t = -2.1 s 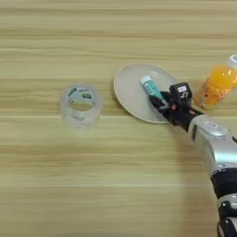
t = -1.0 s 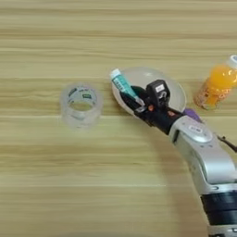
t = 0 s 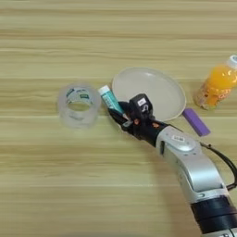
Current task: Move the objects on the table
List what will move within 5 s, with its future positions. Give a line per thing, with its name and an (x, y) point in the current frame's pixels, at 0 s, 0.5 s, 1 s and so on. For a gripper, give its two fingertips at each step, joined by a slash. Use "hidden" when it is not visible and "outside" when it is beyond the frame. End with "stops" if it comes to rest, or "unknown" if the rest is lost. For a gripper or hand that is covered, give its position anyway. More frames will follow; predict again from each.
green and white glue stick: (115, 104) (113, 107) (112, 109) (111, 111) (111, 112) (111, 112) (111, 112) (110, 113) (109, 114) stops
beige plate: (149, 94) (149, 94) (149, 94) (149, 94) (149, 94) (149, 94) (150, 97) (151, 102) (152, 107) (153, 112) (153, 112)
black robot gripper: (108, 108)/(118, 102) (106, 110)/(117, 103) (105, 112)/(115, 105) (103, 112)/(115, 104) (109, 104)/(128, 92) (124, 88)/(150, 77) (129, 88)/(158, 77) (129, 99)/(156, 88) (128, 110)/(155, 98) (129, 109)/(156, 95) (146, 95)/(177, 82)

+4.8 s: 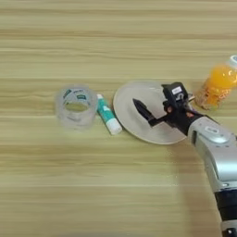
purple rectangular block: hidden (197, 122) (197, 122) (197, 122) (197, 122) (197, 122) (197, 122) (197, 122) (197, 122) (195, 120) (208, 117)
black robot gripper: (133, 98)/(161, 85) (166, 91)/(200, 78) (190, 103)/(218, 90) (213, 114)/(235, 102) (201, 130)/(229, 116) (191, 138)/(221, 124) (187, 136)/(213, 121) (188, 134)/(208, 120) (190, 131)/(203, 119) (190, 126)/(201, 120) (204, 122)/(216, 116)

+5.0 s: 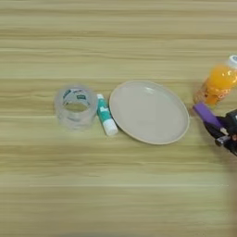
beige plate: (149, 112) (149, 112) (149, 112) (152, 108) (150, 107) (147, 108) stops
purple rectangular block: (208, 117) (184, 115) (160, 113) (144, 113) (136, 117) (134, 120) stops
black robot gripper: (204, 122)/(216, 116) (180, 120)/(191, 114) (156, 118)/(166, 112) (140, 118)/(150, 112) (134, 121)/(148, 110) (145, 104)/(168, 91) (164, 73)/(200, 62) (181, 56)/(221, 47) (193, 58)/(227, 53) (205, 61)/(233, 59) (209, 66)/(235, 65)

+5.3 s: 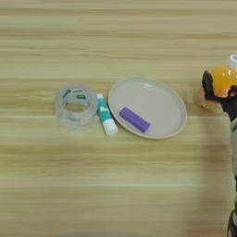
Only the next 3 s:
orange juice bottle: (218, 84) (217, 83) (216, 83) (214, 78) (205, 63) (171, 70) (153, 82)
black robot gripper: (206, 70)/(235, 69) (204, 71)/(235, 71) (204, 71)/(235, 73) (203, 67)/(235, 68) (192, 52)/(228, 53) (157, 63)/(189, 59) (140, 75)/(169, 71)

